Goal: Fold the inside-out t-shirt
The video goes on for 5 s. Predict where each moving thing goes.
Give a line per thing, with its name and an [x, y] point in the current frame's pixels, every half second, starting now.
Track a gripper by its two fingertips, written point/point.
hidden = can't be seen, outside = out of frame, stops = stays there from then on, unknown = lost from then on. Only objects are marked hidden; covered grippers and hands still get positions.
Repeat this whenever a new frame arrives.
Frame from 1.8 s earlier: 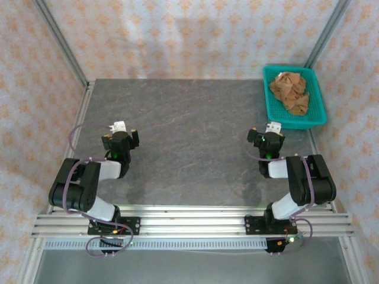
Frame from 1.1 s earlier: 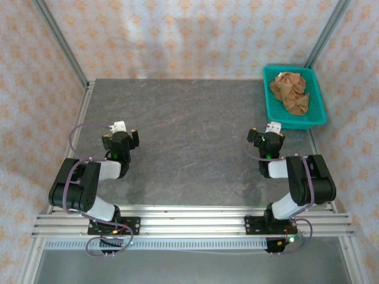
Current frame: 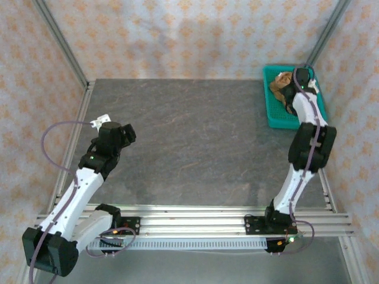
brown t-shirt: [290, 92] [290, 92] [290, 92] [290, 93] [289, 93] [287, 92] [276, 87] [259, 83] [217, 95] [197, 142] [200, 156]
robot's left gripper: [104, 137]/[126, 128] [112, 138]/[133, 129] [114, 136]/[134, 126] [116, 133]/[136, 123] [118, 134]/[136, 124] [118, 138]/[137, 126] [129, 138]/[147, 129] [128, 141]/[146, 132] [125, 139]/[143, 130] [125, 141]/[143, 132] [147, 149]/[163, 145]
robot's right gripper: [287, 94]/[297, 108] [288, 85]/[297, 95] [288, 92]/[294, 103] [282, 101]/[283, 105] [282, 96]/[282, 96] [288, 75]/[288, 76] [299, 49]/[299, 50] [260, 28]/[260, 29] [229, 25]/[229, 25] [206, 93]/[206, 93] [222, 111]/[234, 116]

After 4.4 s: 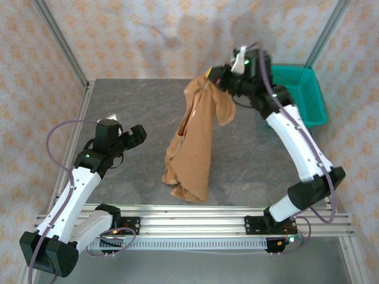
brown t-shirt: [196, 140] [199, 153] [200, 156] [200, 156] [199, 154] [193, 140] [180, 101] [185, 119] [192, 137] [183, 115] [169, 100]
robot's left gripper: [122, 140]/[141, 131] [141, 148]/[158, 143] [173, 137]/[184, 138] [182, 140]/[188, 140] [183, 139]/[183, 139] [162, 110]/[163, 110] [113, 82]/[114, 82] [118, 66]/[119, 66] [152, 87]/[152, 87] [144, 75]/[145, 75] [88, 65]/[89, 65]
robot's right gripper: [207, 73]/[208, 73] [220, 111]/[231, 117] [224, 128]/[236, 133] [222, 122]/[233, 128] [206, 110]/[213, 112] [222, 94]/[222, 94] [246, 70]/[246, 71] [245, 57]/[245, 57] [224, 90]/[225, 90] [228, 78]/[228, 79] [248, 61]/[248, 61]

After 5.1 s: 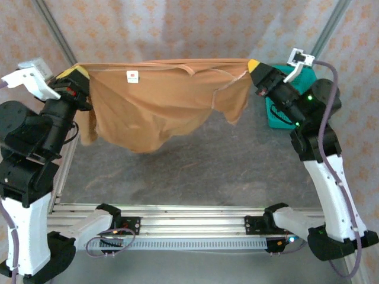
brown t-shirt: [164, 99] [171, 118] [185, 128] [197, 136] [196, 136] [195, 136] [192, 134] [190, 135] [190, 135] [188, 133] [188, 133]
robot's left gripper: [80, 65]/[81, 65] [90, 56]/[91, 55] [159, 89]/[160, 89] [149, 95]/[168, 92] [155, 125]/[172, 120] [148, 112]/[162, 105] [125, 113]/[137, 104] [135, 101]/[151, 97] [171, 138]/[185, 134] [159, 146]/[172, 140] [167, 138]/[181, 135]
robot's right gripper: [251, 62]/[252, 62] [254, 61]/[254, 61] [228, 95]/[228, 95] [225, 92]/[235, 101] [215, 132]/[224, 136] [207, 153]/[216, 158] [215, 156]/[224, 161] [215, 141]/[225, 145] [215, 100]/[224, 104] [226, 94]/[233, 100] [227, 101]/[235, 106]

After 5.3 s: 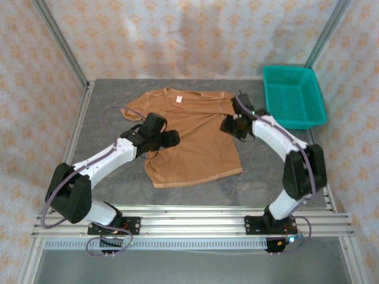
brown t-shirt: [188, 133] [188, 133] [188, 133] [188, 133] [187, 132] [186, 130] [186, 129] [186, 128] [187, 127] [189, 126] [191, 125]
robot's left gripper: [162, 143]/[176, 139] [156, 153]/[170, 148] [155, 153]/[169, 148] [156, 153]/[170, 148] [162, 151]/[176, 150] [183, 159]/[197, 173] [199, 157]/[211, 174] [189, 154]/[196, 162] [179, 149]/[179, 149] [194, 124]/[194, 124] [200, 124]/[200, 124]
robot's right gripper: [224, 129]/[231, 132] [220, 167]/[224, 168] [215, 173]/[221, 174] [218, 176]/[221, 177] [216, 169]/[216, 169] [217, 157]/[218, 158] [215, 150]/[215, 150] [221, 146]/[221, 146] [226, 144]/[227, 144] [232, 120]/[233, 120] [230, 134]/[235, 138]

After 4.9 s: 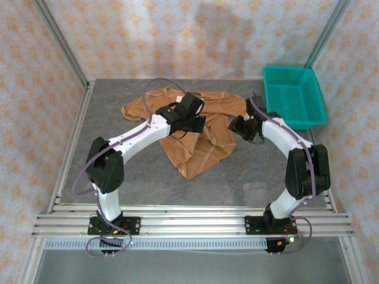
brown t-shirt: [191, 125] [191, 124] [196, 117] [187, 116] [170, 121] [179, 140] [204, 117] [210, 131] [210, 135] [209, 135] [202, 132]
robot's left gripper: [199, 124]/[200, 124] [203, 121]/[204, 121] [210, 110]/[211, 109] [209, 103]/[209, 103] [182, 91]/[183, 91] [162, 103]/[162, 103] [157, 120]/[158, 120] [165, 128]/[174, 125] [194, 122]/[203, 127] [209, 113]/[210, 115] [183, 94]/[184, 94]
robot's right gripper: [231, 129]/[238, 134] [197, 148]/[199, 149] [184, 109]/[190, 118] [175, 108]/[185, 118] [178, 120]/[178, 120] [191, 123]/[191, 123] [224, 90]/[225, 90] [223, 108]/[224, 108] [223, 110]/[223, 110] [223, 113]/[223, 113] [221, 118]/[221, 118]

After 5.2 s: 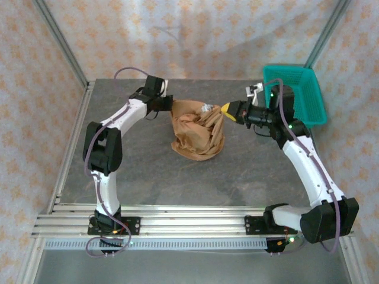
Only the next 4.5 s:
brown t-shirt: [198, 129] [174, 126] [174, 127] [174, 127] [179, 126] [188, 129] [188, 138] [188, 140] [197, 137] [206, 134]
robot's left gripper: [169, 103]/[169, 103] [150, 108]/[150, 108] [153, 115]/[154, 115] [153, 119]/[153, 119] [148, 117]/[148, 117] [135, 119]/[136, 119] [155, 130]/[156, 130] [135, 136]/[146, 134] [136, 153]/[146, 148] [145, 148]/[153, 143]
robot's right gripper: [223, 109]/[223, 110] [248, 80]/[248, 80] [201, 120]/[208, 124] [170, 126]/[180, 128] [183, 128]/[183, 128] [240, 121]/[240, 121] [232, 139]/[240, 144] [220, 137]/[228, 139] [207, 135]/[210, 136] [230, 105]/[230, 106]

